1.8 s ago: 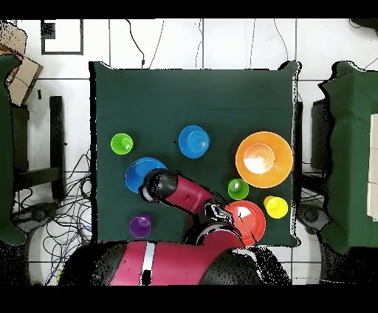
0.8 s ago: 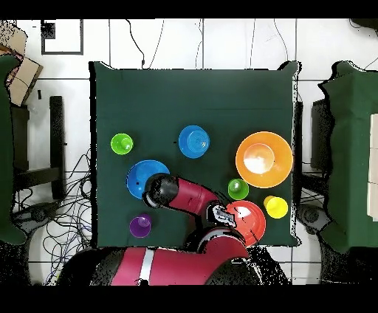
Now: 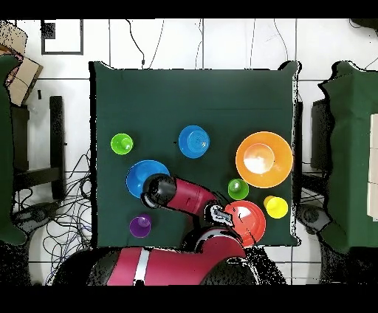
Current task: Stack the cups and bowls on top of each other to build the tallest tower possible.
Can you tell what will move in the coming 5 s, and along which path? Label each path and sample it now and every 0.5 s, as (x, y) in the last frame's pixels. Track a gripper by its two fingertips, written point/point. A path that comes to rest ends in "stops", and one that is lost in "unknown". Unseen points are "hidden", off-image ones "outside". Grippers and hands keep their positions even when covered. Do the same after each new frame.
gripper: (160, 188)/(166, 196) (160, 188)/(166, 196) (159, 187)/(166, 195) (159, 185)/(166, 193) (159, 184)/(166, 192) (159, 184)/(166, 192) (159, 184)/(166, 192) (159, 184)/(166, 192) (158, 184)/(165, 192) (159, 182)/(166, 190) (161, 180)/(168, 188)

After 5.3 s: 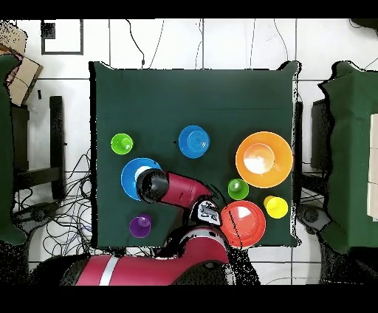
gripper: (160, 181)/(167, 189) (160, 181)/(167, 188) (163, 182)/(164, 184) (163, 182)/(164, 184) (162, 181)/(164, 183) (162, 181)/(163, 183) stops

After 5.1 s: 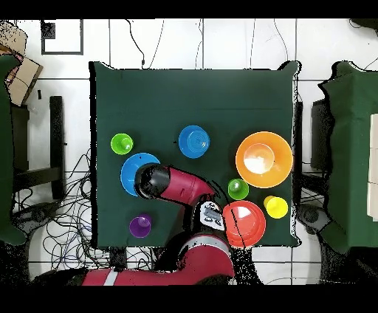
large blue bowl: (141, 174) (141, 174) (141, 174) (141, 174) (141, 175) (141, 176) (139, 176) (134, 183) (131, 185) (133, 186) (138, 187)
gripper: (160, 181)/(161, 182) (160, 181)/(160, 181) (160, 181)/(160, 182) (159, 184)/(159, 184) (158, 186)/(158, 186) (158, 188)/(158, 188) (154, 189)/(154, 189) (152, 196)/(152, 196) (146, 198)/(146, 198) (149, 199)/(149, 199) (154, 200)/(154, 200)

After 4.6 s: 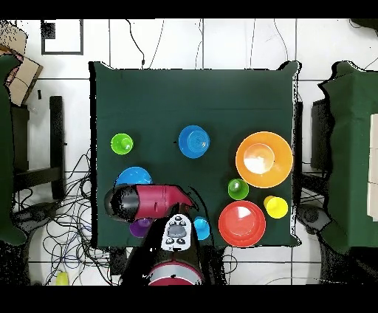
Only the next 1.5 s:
large blue bowl: (134, 186) (139, 188) (147, 189) (150, 190)
gripper: (150, 199)/(150, 199) (156, 200)/(156, 200) (164, 201)/(164, 201) (168, 202)/(168, 202)

